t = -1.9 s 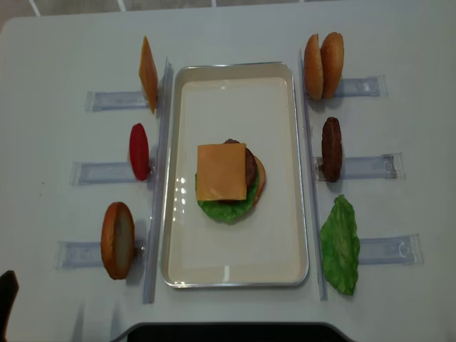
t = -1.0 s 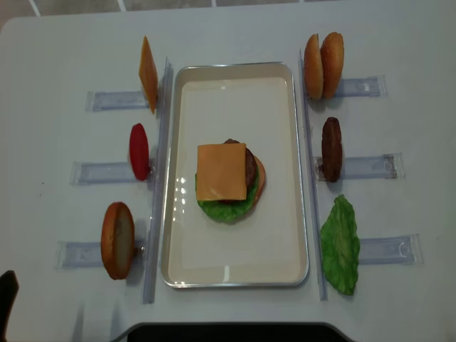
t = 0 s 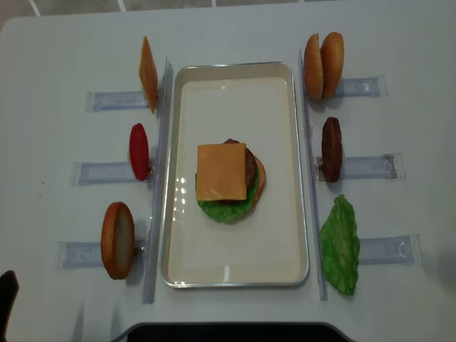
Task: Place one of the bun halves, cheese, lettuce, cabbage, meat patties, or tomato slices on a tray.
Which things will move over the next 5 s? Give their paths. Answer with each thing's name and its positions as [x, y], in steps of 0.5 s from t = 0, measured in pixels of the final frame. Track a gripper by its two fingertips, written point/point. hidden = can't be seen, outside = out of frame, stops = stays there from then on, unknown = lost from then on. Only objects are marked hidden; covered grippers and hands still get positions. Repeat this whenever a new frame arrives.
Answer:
sesame top bun half: [313, 66] [313, 66] [313, 66] [313, 66] [313, 66] [313, 66] [313, 66] [314, 66] [315, 64] [301, 60] [274, 73]
right gripper: outside [448, 108]/[455, 107] [412, 46]/[443, 45] [360, 48]/[389, 44] [338, 54]/[366, 50] [316, 59]/[343, 55] [298, 66]/[324, 61] [301, 73]/[326, 68] [306, 67]/[326, 63] [291, 65]/[312, 60] [266, 77]/[286, 74]

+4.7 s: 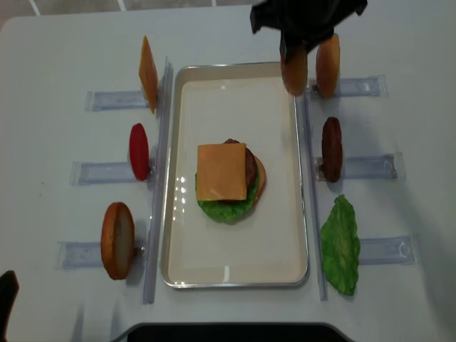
sesame top bun half: [294, 58] [258, 85] [222, 112] [215, 151] [219, 157] [217, 157] [221, 160] [230, 165] stops
right gripper: [285, 63]/[306, 58] [250, 88]/[271, 85] [216, 113]/[237, 112] [210, 153]/[230, 153] [213, 157]/[232, 157] [211, 156]/[231, 156] [209, 155]/[240, 157] [224, 166]/[255, 164] [234, 159]/[268, 155] [310, 135]/[335, 133] [386, 111]/[402, 110]

